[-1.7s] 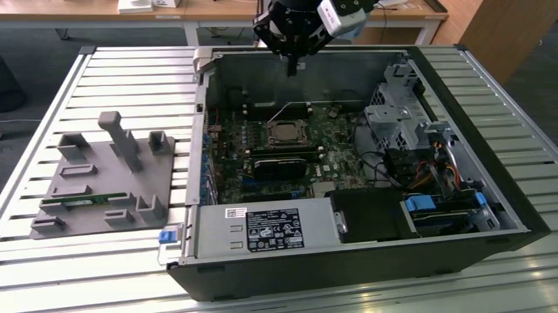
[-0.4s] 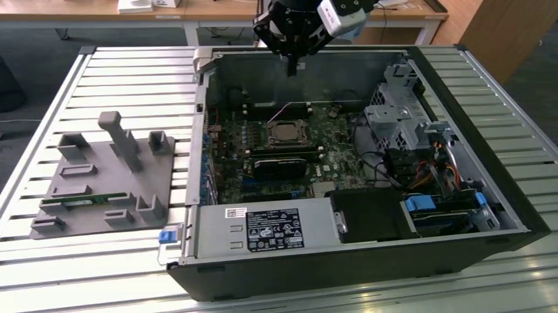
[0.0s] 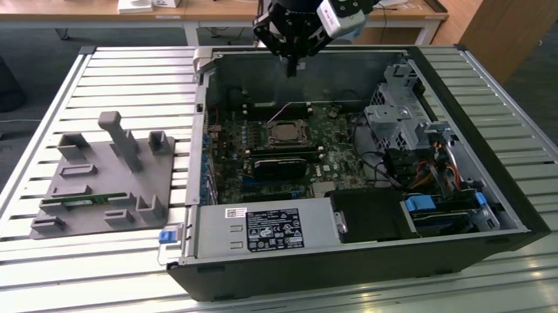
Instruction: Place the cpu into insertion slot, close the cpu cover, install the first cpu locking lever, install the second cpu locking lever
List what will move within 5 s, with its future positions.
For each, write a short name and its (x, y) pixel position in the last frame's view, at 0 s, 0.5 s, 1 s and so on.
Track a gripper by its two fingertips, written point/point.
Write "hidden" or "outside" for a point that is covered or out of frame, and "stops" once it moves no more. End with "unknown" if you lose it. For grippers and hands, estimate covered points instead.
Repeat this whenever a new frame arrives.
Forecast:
gripper: (289, 80)/(289, 80) (286, 83)/(285, 83) (281, 86)/(281, 86) (281, 88)/(280, 89) (280, 92)/(279, 92) (281, 94)/(281, 94) (280, 98)/(280, 98) stops

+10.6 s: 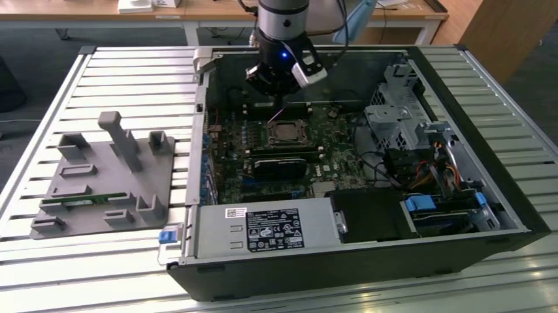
gripper: (277, 112)/(276, 112) (277, 112)/(277, 112) (277, 112)/(277, 112) (278, 112)/(278, 112) (280, 113)/(280, 113) (283, 114)/(283, 114) (287, 115)/(286, 115) (288, 116)/(288, 116) (289, 118)/(289, 118) stops

